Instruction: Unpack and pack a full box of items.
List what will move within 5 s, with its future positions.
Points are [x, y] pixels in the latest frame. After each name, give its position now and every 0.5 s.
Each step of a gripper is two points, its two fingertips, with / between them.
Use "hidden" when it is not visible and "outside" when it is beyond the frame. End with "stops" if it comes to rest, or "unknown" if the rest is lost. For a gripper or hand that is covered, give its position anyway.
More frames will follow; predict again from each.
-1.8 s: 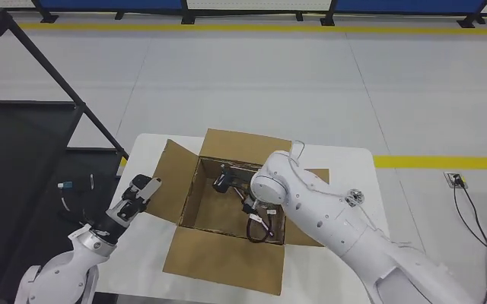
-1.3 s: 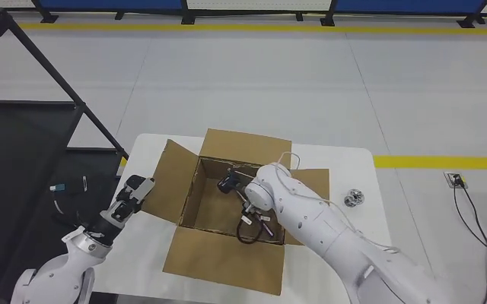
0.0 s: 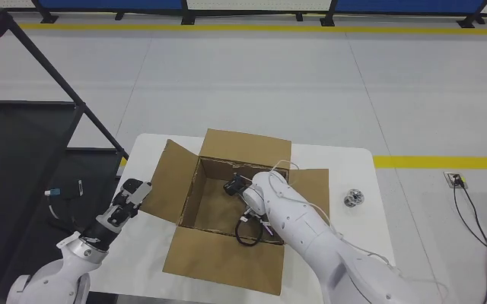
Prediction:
metal rod with black band: [253, 211] [246, 201] [240, 191] [293, 197] [319, 211] [328, 219] [337, 220] [339, 223] stops
robot's left gripper: [139, 182]/[149, 185] [142, 183]/[152, 186] [150, 179]/[161, 183] [161, 177]/[173, 181] [169, 174]/[183, 179] [170, 174]/[184, 178] [170, 173]/[184, 176] [173, 172]/[187, 175] [169, 173]/[183, 175] [168, 173]/[182, 176] [162, 174]/[173, 178]
robot's right gripper: [250, 215]/[256, 210] [241, 204]/[242, 203] [236, 194]/[237, 193] [289, 196]/[290, 195] [320, 214]/[321, 214] [324, 220]/[325, 220] [334, 221]/[335, 221] [338, 224]/[339, 224] [331, 225]/[340, 226] [334, 202]/[366, 203] [294, 187]/[336, 164]

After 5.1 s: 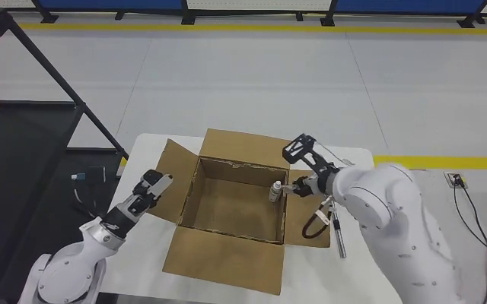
small white bottle: [275, 192] [275, 192] hidden hidden hidden hidden hidden hidden hidden hidden [260, 185]
robot's left gripper: [159, 174]/[170, 178] [141, 179]/[148, 182] [143, 179]/[150, 183] [142, 179]/[148, 183] [142, 179]/[148, 183] [142, 180]/[148, 184] [143, 181]/[149, 185] [144, 180]/[150, 185] [145, 179]/[150, 183] stops
robot's right gripper: [281, 191]/[318, 160] [260, 200]/[282, 167] [264, 199]/[280, 175] [265, 202]/[279, 181] [269, 204]/[281, 187] [270, 195]/[274, 188] [263, 196]/[267, 189] [261, 206]/[270, 191] [262, 209]/[277, 189] [268, 205]/[275, 195] [259, 190]/[265, 183]

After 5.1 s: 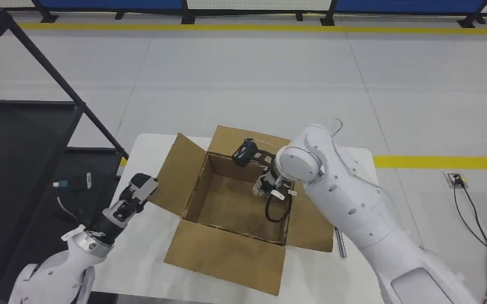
cardboard box: [240, 204] [240, 204] [240, 204] [240, 204] [240, 204] [240, 204] [240, 204] [238, 204] [229, 202] [220, 199] [218, 198]
small white bottle: [260, 185] [313, 182] [343, 209] [367, 231] [364, 229] [360, 228] stops
robot's left gripper: [148, 177]/[155, 181] [161, 173]/[167, 179] [176, 170]/[184, 178] [174, 170]/[183, 177] [168, 168]/[176, 175] [166, 169]/[174, 175] [167, 171]/[175, 179] [162, 176]/[169, 183] [160, 177]/[168, 187] [154, 181]/[160, 190] [156, 183]/[161, 193]
robot's right gripper: [261, 188]/[266, 181] [313, 185]/[323, 180] [368, 226]/[379, 225] [368, 230]/[379, 231] [363, 227]/[375, 228] [353, 227]/[377, 228] [346, 197]/[383, 200] [303, 197]/[332, 197] [282, 192]/[314, 188] [271, 183]/[304, 178] [286, 181]/[322, 175]

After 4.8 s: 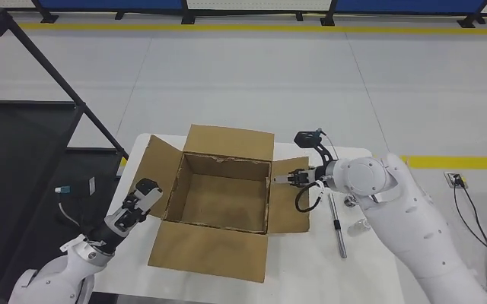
small white bottle: [359, 227] [359, 227] [359, 227] [359, 227] [359, 227] [359, 227] [361, 225] [364, 192] [318, 168] [255, 176] [219, 182]
robot's left gripper: [153, 183]/[159, 192] [165, 182]/[170, 196] [164, 183]/[169, 195] [166, 184]/[171, 197] [166, 184]/[171, 197] [166, 184]/[171, 197] [166, 184]/[171, 197] [166, 184]/[171, 196] [117, 180]/[117, 186] [92, 195]/[83, 202] [92, 196]/[83, 202]
robot's right gripper: [274, 180]/[307, 175] [302, 191]/[341, 182] [309, 189]/[349, 179] [346, 216]/[390, 209] [344, 224]/[386, 219] [348, 227]/[383, 226] [358, 223]/[366, 223] [369, 197]/[377, 197] [316, 169]/[324, 166] [243, 174]/[250, 169] [216, 183]/[223, 178]

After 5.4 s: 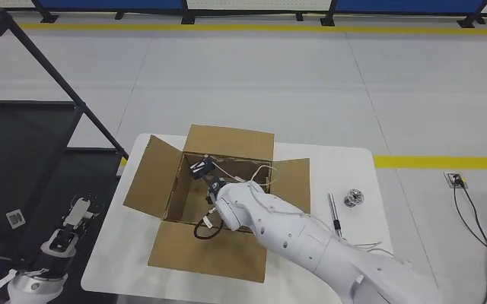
metal rod with black band: [337, 225] [337, 225] [337, 225] hidden [337, 225] [337, 225] [337, 225] [337, 225] [337, 225] [337, 225] [345, 201]
robot's right gripper: [212, 191]/[218, 187] [210, 190]/[221, 184] [195, 189]/[232, 170] [191, 192]/[230, 162] [300, 187]/[347, 171] [333, 219]/[375, 213] [331, 223]/[351, 221] [331, 223]/[344, 222] [330, 225]/[341, 224] [336, 226]/[337, 226] [343, 201]/[345, 201]

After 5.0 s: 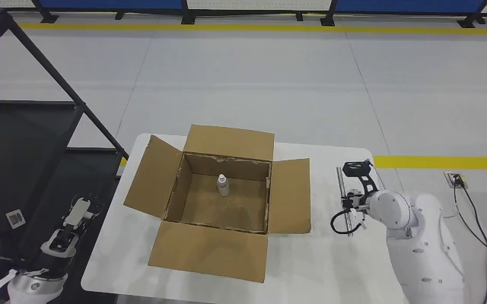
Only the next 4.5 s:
metal rod with black band: [345, 201] [293, 181] [252, 175] [244, 189] [246, 199] [247, 203] stops
robot's right gripper: [343, 201]/[345, 201] [310, 159]/[311, 159] [244, 176]/[245, 175] [242, 188]/[243, 187] [245, 199]/[246, 198] [244, 200]/[245, 200] [239, 203]/[252, 196] [227, 201]/[257, 181] [283, 183]/[327, 166] [339, 189]/[381, 194]

